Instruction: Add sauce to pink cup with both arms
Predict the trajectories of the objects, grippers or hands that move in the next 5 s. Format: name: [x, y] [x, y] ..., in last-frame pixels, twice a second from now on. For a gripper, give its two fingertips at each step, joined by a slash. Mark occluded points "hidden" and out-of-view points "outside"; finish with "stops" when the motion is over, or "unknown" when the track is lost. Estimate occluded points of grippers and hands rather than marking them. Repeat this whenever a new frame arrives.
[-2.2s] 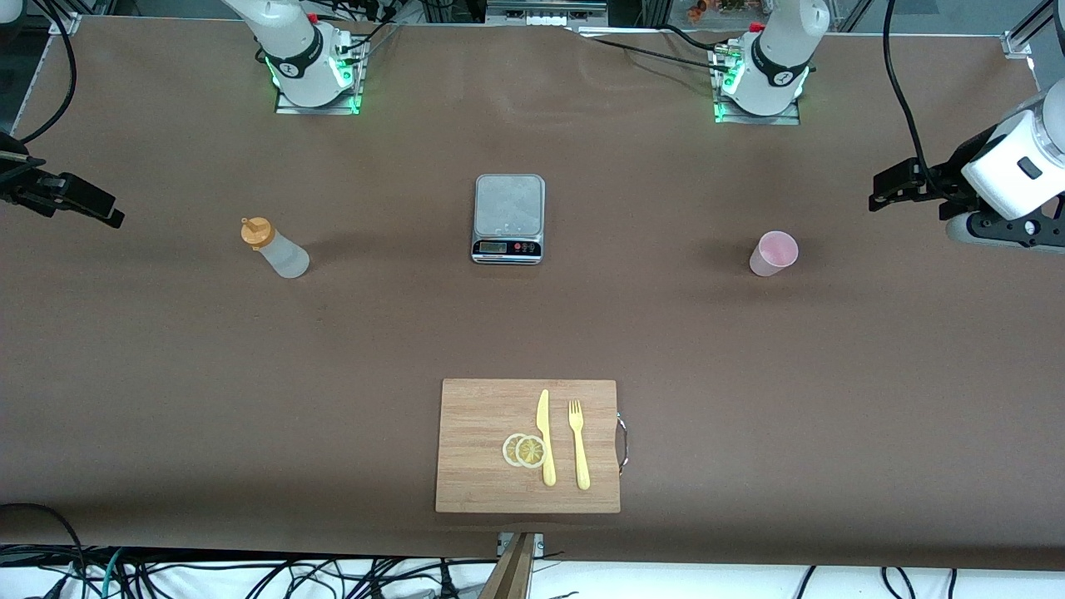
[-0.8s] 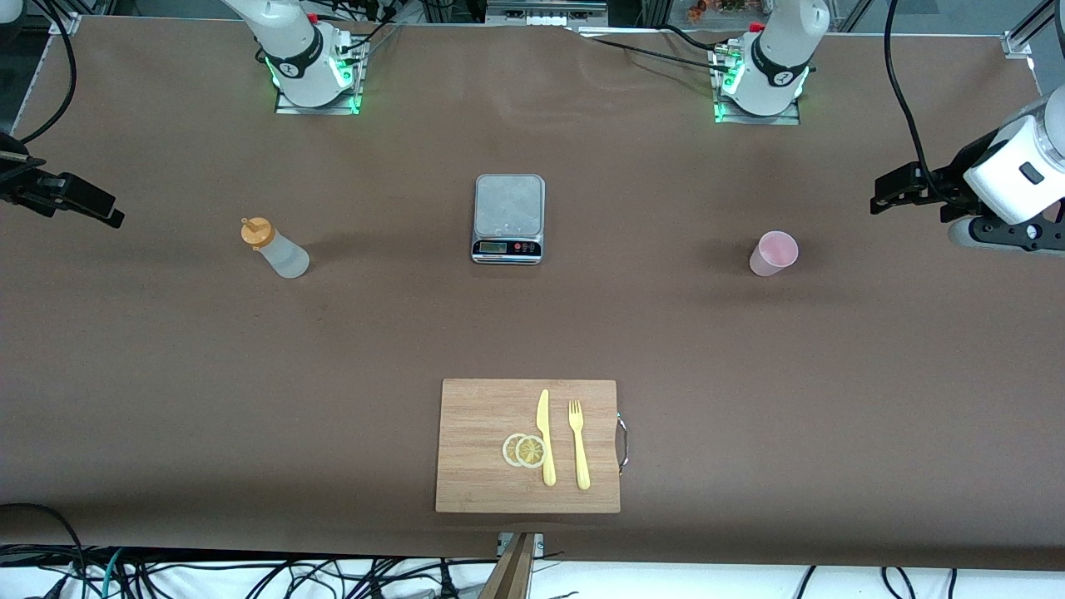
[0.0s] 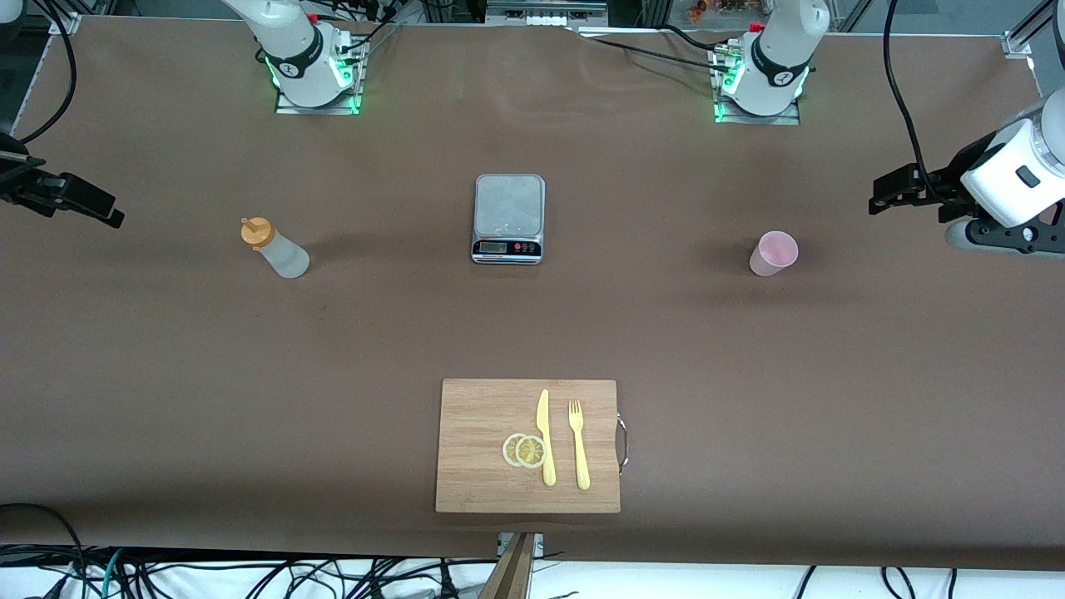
pink cup: [774, 253] [774, 253] [774, 253] [774, 253] [774, 253] [774, 253] [774, 253] [766, 254] [704, 253] [596, 216] [526, 195]
robot's left gripper: [873, 207]/[937, 214] [860, 220]/[921, 226] [822, 249]/[875, 254] [808, 257]/[855, 263] [790, 249]/[833, 255] [780, 248]/[821, 254] [784, 250]/[804, 253] [792, 253]/[793, 253] [722, 258]/[724, 258] [605, 206]/[607, 206] [542, 192]/[544, 192]

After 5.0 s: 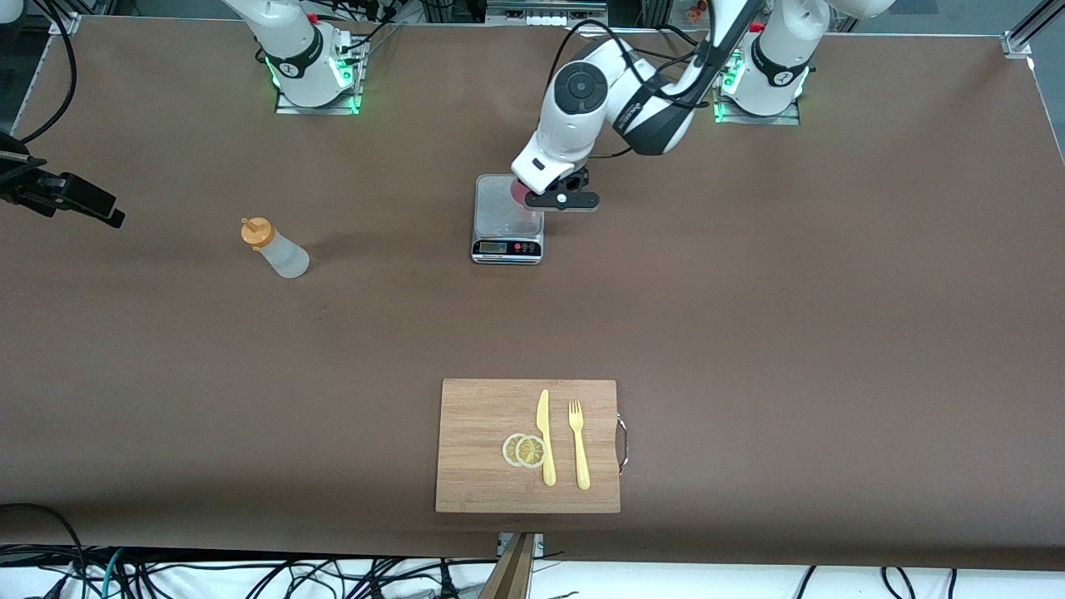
sauce bottle with orange cap: [276, 248] [276, 248] [276, 248] [276, 248] [276, 248] [276, 248] [276, 248] [277, 248] [281, 250] [296, 252] [311, 254]
robot's left gripper: [545, 192]/[547, 192] [527, 194]/[529, 194] [513, 194]/[530, 194] [518, 198]/[568, 197] [652, 229]/[708, 230] [834, 235]/[891, 232] [898, 210]/[960, 215] [894, 194]/[960, 201] stops
robot's right gripper: [52, 210]/[115, 220] [53, 210]/[115, 221] [83, 233]/[144, 230] [123, 270]/[154, 230] [184, 272]/[187, 224] [240, 280]/[238, 236] [270, 267]/[265, 226] [298, 262]/[288, 222] [303, 255]/[297, 234] [311, 262]/[304, 247] [320, 258]/[313, 243]

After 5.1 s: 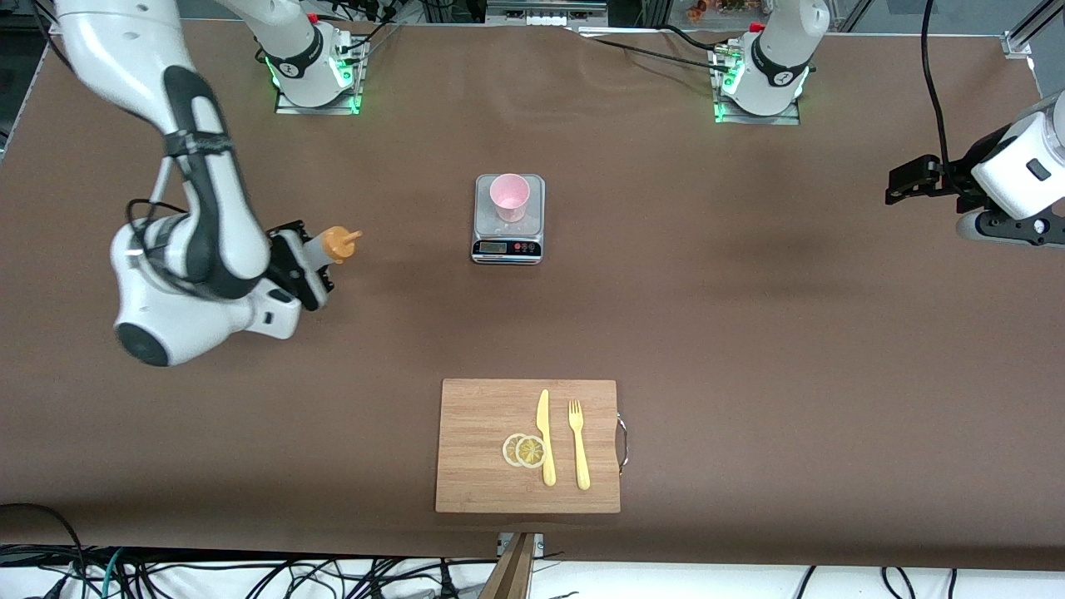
sauce bottle with orange cap: [314, 255] [356, 236] [397, 217] [433, 201] [443, 196] [438, 198] [407, 220] [358, 248] [306, 265] [294, 270] [287, 273]
robot's right gripper: [329, 254]/[323, 240] [374, 234]/[369, 219] [407, 217]/[406, 202] [422, 210]/[421, 194] [430, 205]/[429, 190] [426, 208]/[425, 193] [415, 224]/[413, 209] [362, 258]/[357, 242] [328, 268]/[323, 253] [314, 270]/[310, 256] [315, 274]/[312, 260]

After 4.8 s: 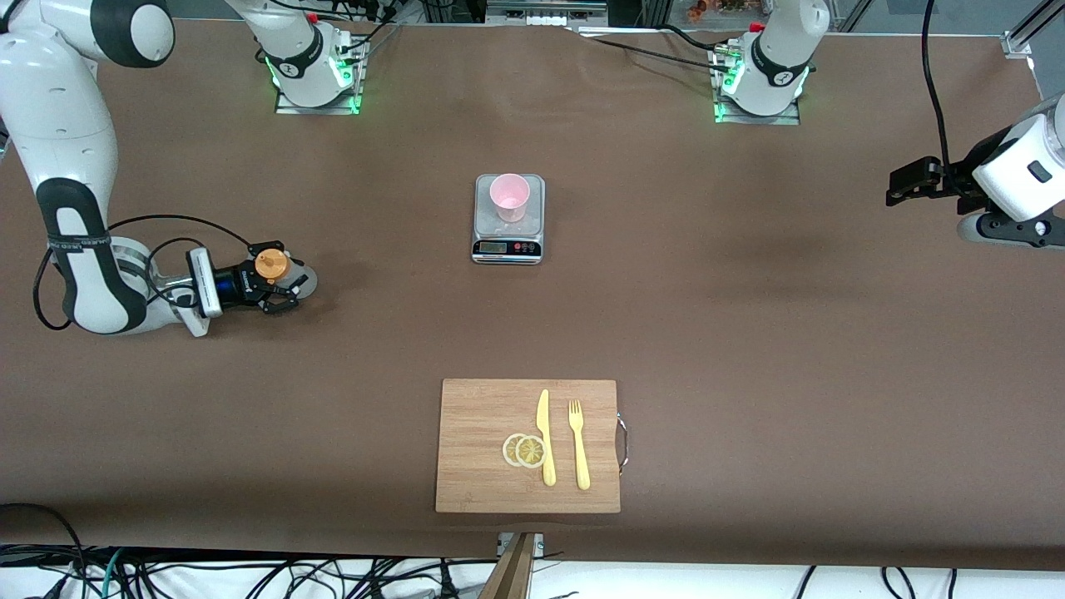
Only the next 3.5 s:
robot's right gripper: [312, 274]/[309, 260] [311, 279]/[305, 256] [279, 287]/[268, 245] [226, 286]/[213, 241] [170, 278]/[176, 225] [149, 247]/[190, 205] [142, 213]/[202, 203] [71, 184]/[134, 186]

